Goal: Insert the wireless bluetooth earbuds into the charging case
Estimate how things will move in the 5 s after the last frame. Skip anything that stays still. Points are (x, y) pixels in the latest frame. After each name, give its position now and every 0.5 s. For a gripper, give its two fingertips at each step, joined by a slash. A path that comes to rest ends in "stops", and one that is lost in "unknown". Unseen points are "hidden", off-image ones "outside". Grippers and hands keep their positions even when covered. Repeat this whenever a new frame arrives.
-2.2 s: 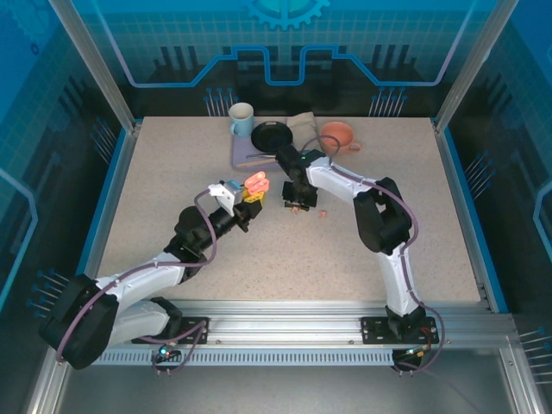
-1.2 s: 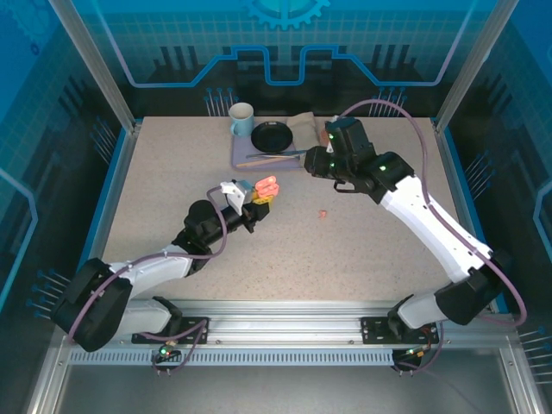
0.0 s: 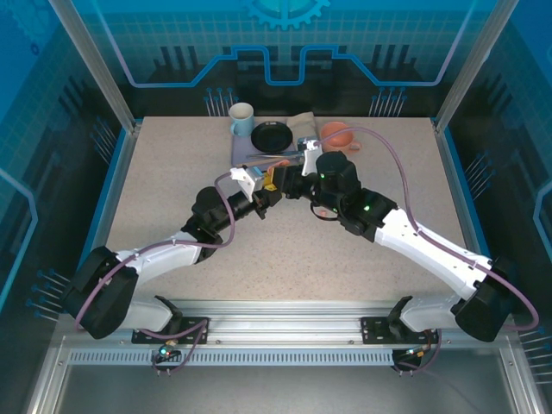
robot's right gripper: (274, 170)/(280, 169) (274, 169)/(279, 168) (277, 170)/(282, 169) (279, 171)/(284, 170) (277, 174)/(282, 172) (268, 179)/(284, 174) (277, 157)/(297, 156) (278, 172)/(294, 173) (271, 181)/(285, 182) (265, 182)/(279, 184) (263, 176)/(277, 177)

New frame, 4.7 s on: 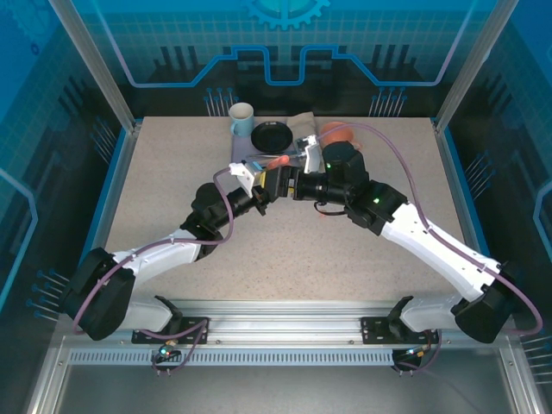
pink earbud charging case: (279, 166) (278, 166) (280, 170) (281, 169) (281, 169) (281, 170) (281, 173) (283, 177) (296, 213) hidden hidden
pink wireless earbud: hidden hidden hidden hidden hidden hidden hidden (284, 179) hidden hidden (321, 223)
robot's left gripper: (281, 172)/(285, 177) (279, 172)/(284, 177) (282, 174)/(286, 179) (282, 175)/(286, 179) (282, 175)/(286, 180) (282, 177)/(286, 181) (283, 178)/(287, 183) (284, 182)/(288, 187) (293, 222)/(297, 227) (297, 224)/(301, 229) (287, 203)/(292, 207)
robot's right gripper: (263, 178)/(277, 180) (264, 173)/(278, 174) (274, 167)/(288, 169) (268, 179)/(283, 181) (266, 184)/(281, 186) (268, 179)/(284, 180) (269, 166)/(284, 167) (292, 167)/(308, 169) (319, 201)/(336, 205) (321, 222)/(337, 226) (324, 219)/(340, 223)

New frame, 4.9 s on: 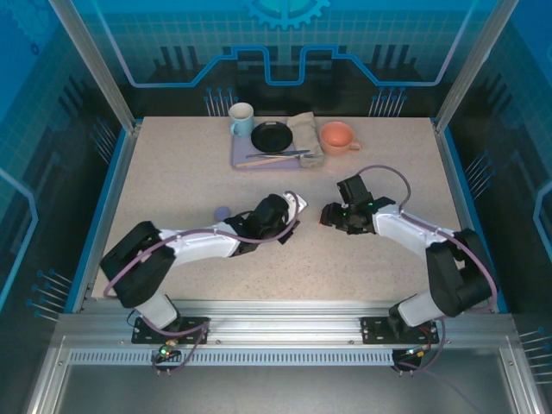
pink wireless earbud: (321, 223) hidden hidden hidden (314, 234) (314, 234) (314, 234) hidden hidden (336, 220) (342, 215)
robot's left gripper: (290, 214)/(294, 218) (276, 182)/(282, 185) (271, 182)/(277, 185) (269, 180)/(275, 183) (267, 179)/(273, 182) (267, 179)/(273, 182) (268, 180)/(273, 183) (269, 180)/(274, 183) (270, 185)/(275, 188) (278, 189)/(283, 193) (273, 181)/(278, 185)
robot's right gripper: (326, 219)/(342, 223) (314, 211)/(329, 214) (303, 227)/(318, 229) (301, 221)/(317, 221) (303, 230)/(318, 229) (305, 231)/(318, 230) (307, 230)/(317, 229) (308, 230)/(315, 229) (312, 204)/(319, 205) (311, 164)/(318, 166) (328, 197)/(340, 202)

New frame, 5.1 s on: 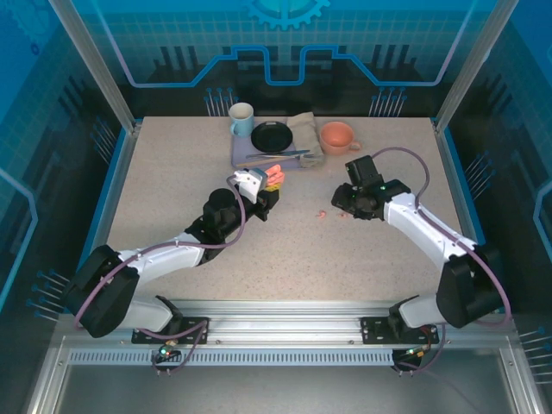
pink wireless earbud: (343, 214) (343, 213) (345, 219) (349, 222) (352, 223) (364, 229) (366, 231) (365, 232) (363, 231) hidden (289, 242)
robot's right gripper: (338, 200)/(351, 207) (338, 205)/(351, 212) (341, 214)/(353, 219) (354, 221)/(368, 228) (347, 216)/(361, 223) (361, 226)/(375, 233) (371, 225)/(385, 233) (358, 229)/(371, 232) (360, 228)/(365, 229) (339, 227)/(343, 228) (284, 238)/(288, 240)

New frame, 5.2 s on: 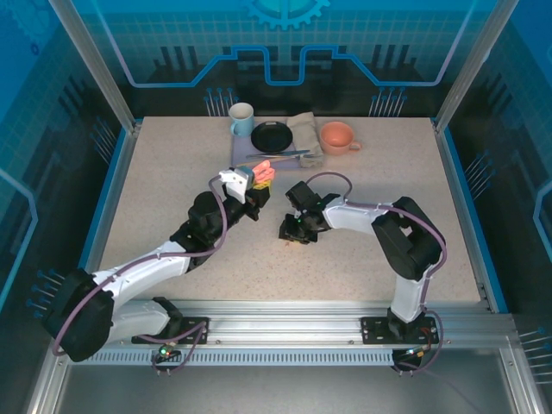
pink wireless earbud: (289, 242) (292, 241) (296, 240) (299, 239) (299, 238) (299, 239) (299, 239) (300, 239) (301, 239) (301, 239) hidden
robot's right gripper: (285, 237)/(293, 239) (316, 237)/(327, 240) (310, 236)/(323, 238) (282, 233)/(294, 235) (287, 211)/(300, 213) (290, 233)/(307, 236) (295, 237)/(309, 239) (297, 237)/(308, 239) (298, 237)/(305, 238) (301, 236)/(306, 237) (310, 220)/(315, 221)

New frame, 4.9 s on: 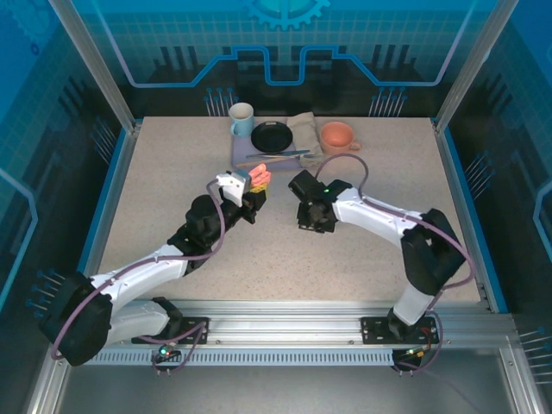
pink earbud charging case: (260, 175) (267, 183) (282, 179) (291, 168) (297, 160) (297, 160) (298, 161) (297, 161) (296, 161) stops
robot's left gripper: (259, 181)/(264, 184) (266, 188)/(271, 192) (282, 185)/(286, 190) (296, 174)/(300, 179) (298, 167)/(302, 173) (298, 167)/(302, 173) (298, 168)/(302, 173) (297, 169)/(301, 174) (296, 169)/(301, 174) (294, 166)/(299, 171) (293, 166)/(298, 170)
robot's right gripper: (308, 225)/(313, 226) (312, 192)/(318, 194) (301, 151)/(307, 153) (289, 156)/(294, 156) (294, 159)/(298, 159) (295, 159)/(299, 159) (295, 163)/(299, 163) (295, 167)/(298, 167) (293, 169)/(301, 169) (293, 163)/(307, 164) (293, 166)/(306, 168)

